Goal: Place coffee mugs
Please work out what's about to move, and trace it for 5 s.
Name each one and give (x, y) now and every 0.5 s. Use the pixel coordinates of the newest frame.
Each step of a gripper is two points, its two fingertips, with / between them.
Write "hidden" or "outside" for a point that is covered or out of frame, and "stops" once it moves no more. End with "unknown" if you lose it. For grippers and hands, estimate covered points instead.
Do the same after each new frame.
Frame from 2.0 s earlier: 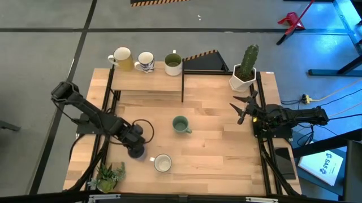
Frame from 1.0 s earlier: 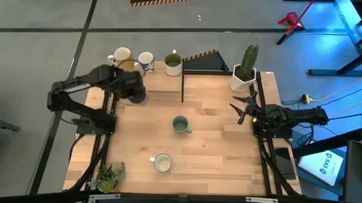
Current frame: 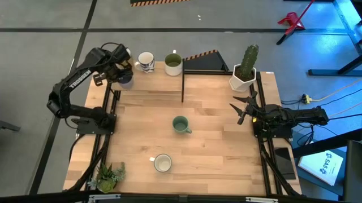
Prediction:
robot's left gripper: (118, 82)/(118, 82) (114, 80)/(115, 79) (113, 78)/(114, 78) (111, 77)/(116, 76) (113, 79)/(118, 78) (131, 84)/(133, 84) (162, 99)/(164, 101) (162, 138)/(162, 143) (160, 148)/(160, 153) (158, 153)/(158, 159) (159, 152)/(159, 157)

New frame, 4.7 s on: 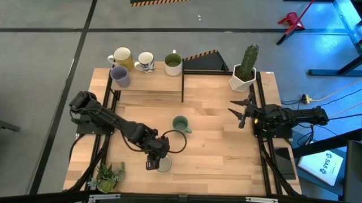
white mug with blue pattern: (162, 163) (162, 163) (161, 162) (159, 145) (157, 116) (154, 92) (148, 85) (143, 79) stops
robot's left gripper: (159, 152)/(159, 157) (159, 152)/(160, 157) (159, 153)/(160, 159) (159, 151)/(160, 152) (154, 118)/(154, 119) (150, 82)/(150, 83) (141, 71)/(142, 71) (140, 74)/(140, 74) (137, 71)/(138, 72) (138, 70)/(139, 71) (137, 68)/(140, 71)

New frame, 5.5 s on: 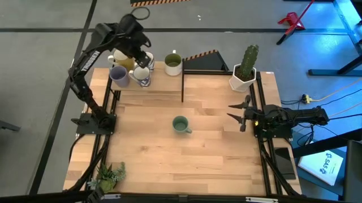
teal green mug: (181, 125) (181, 125) (181, 125) (181, 125) (182, 122) (184, 119) (174, 93) (167, 79) stops
robot's left gripper: (142, 56)/(145, 60) (162, 80)/(162, 86) (177, 107)/(179, 112) (178, 111)/(179, 115) (177, 117)/(179, 121) (180, 117)/(181, 117) (170, 88)/(170, 88) (160, 73)/(161, 73) (164, 75)/(164, 75) (163, 71)/(166, 73) (163, 68)/(167, 70)
robot's right gripper: (227, 113)/(229, 107) (221, 117)/(222, 111) stops

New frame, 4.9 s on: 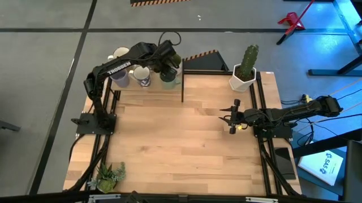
robot's left gripper: (163, 69)/(167, 72) (161, 65)/(165, 67) (129, 54)/(132, 58) (113, 72)/(115, 75) (123, 91)/(124, 94) (129, 100)/(130, 103) (140, 105)/(140, 108) (144, 108)/(144, 112) stops
robot's right gripper: (219, 117)/(220, 110) (217, 110)/(219, 104) (246, 89)/(249, 81) (256, 92)/(259, 85) (238, 105)/(239, 98) (231, 111)/(232, 104) (231, 108)/(233, 101) (231, 107)/(233, 100) (228, 110)/(230, 103) stops

